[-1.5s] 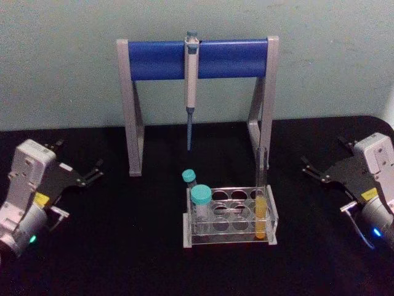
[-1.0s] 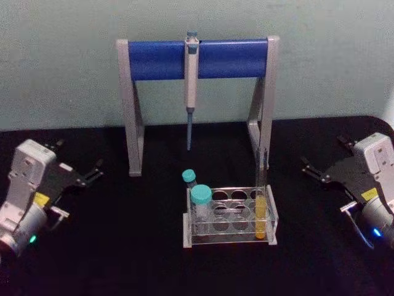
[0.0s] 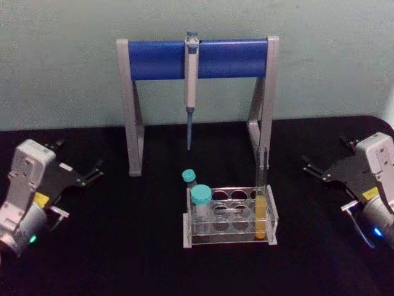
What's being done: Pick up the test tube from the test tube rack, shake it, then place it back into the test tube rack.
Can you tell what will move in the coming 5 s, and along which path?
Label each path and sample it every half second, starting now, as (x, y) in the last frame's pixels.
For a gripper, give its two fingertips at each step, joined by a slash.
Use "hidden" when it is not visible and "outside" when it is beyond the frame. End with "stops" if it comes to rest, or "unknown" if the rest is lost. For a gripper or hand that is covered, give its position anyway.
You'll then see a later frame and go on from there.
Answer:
robot's right gripper: (307, 157)/(342, 137) (304, 159)/(338, 138) (292, 167)/(324, 143) (270, 184)/(296, 158) (264, 185)/(285, 159) (260, 184)/(278, 158) (253, 185)/(269, 158) (253, 185)/(267, 158) (251, 183)/(265, 157) (246, 183)/(260, 156) (245, 183)/(259, 157)

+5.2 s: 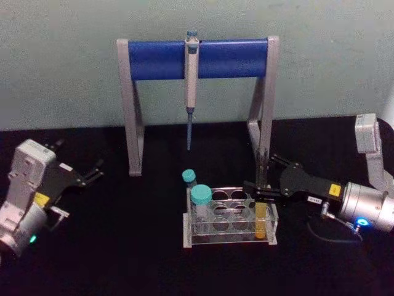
glass test tube with orange liquid: (261, 193) (261, 193) (261, 193) (261, 192) (261, 192) (261, 187) (264, 177) (261, 160) (248, 150) (244, 147) (243, 147)
robot's right gripper: (245, 183)/(259, 157) (246, 179)/(256, 160) (251, 173)/(254, 166) (251, 172)/(254, 166) (251, 173)/(254, 166) (252, 169)/(255, 162) (256, 160)/(259, 152) (255, 142)/(259, 134) (240, 130)/(243, 122) (236, 128)/(239, 120) (236, 128)/(239, 120)

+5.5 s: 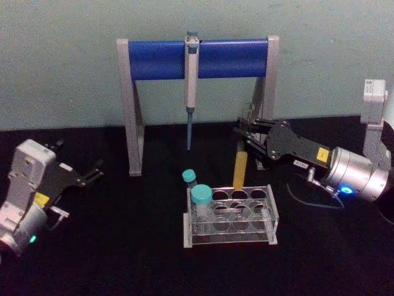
glass test tube with orange liquid: (243, 146) (240, 149) (237, 153) (241, 162) (253, 161) (250, 152) (251, 157) (260, 170) (259, 173) (249, 170) (250, 174)
robot's right gripper: (236, 128)/(239, 121) (237, 126)/(241, 118) (228, 129)/(231, 122) (233, 146)/(235, 137) (250, 148)/(253, 139) (243, 132)/(246, 123) (236, 138)/(239, 130) (249, 160)/(251, 151) (254, 144)/(257, 135) (241, 139)/(243, 131) (237, 162)/(239, 152)

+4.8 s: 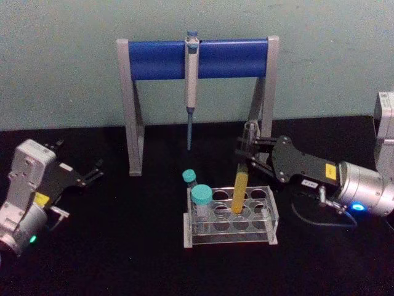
glass test tube with orange liquid: (244, 168) (259, 183) (258, 162) (257, 162) (265, 166) (270, 170) (269, 173) (267, 180) (265, 189) (263, 195) (262, 197)
robot's right gripper: (237, 150)/(239, 141) (253, 163)/(255, 154) (252, 143)/(255, 134) (250, 144)/(253, 135) (258, 148)/(261, 139) (264, 153)/(267, 144) (264, 156)/(267, 148) (260, 164)/(263, 156) (257, 174)/(260, 166) (255, 179)/(258, 171) (254, 181)/(256, 174)

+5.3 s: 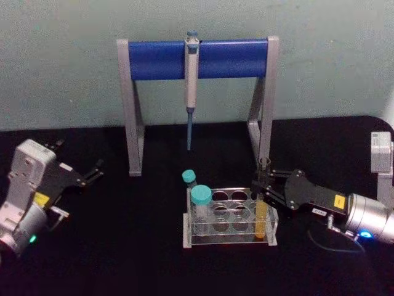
robot's right gripper: (254, 181)/(257, 174) (254, 182)/(257, 174) (250, 189)/(258, 166) (249, 194)/(261, 162) (264, 154)/(284, 121) (299, 121)/(335, 102) (289, 148)/(324, 137) (288, 149)/(321, 139) stops

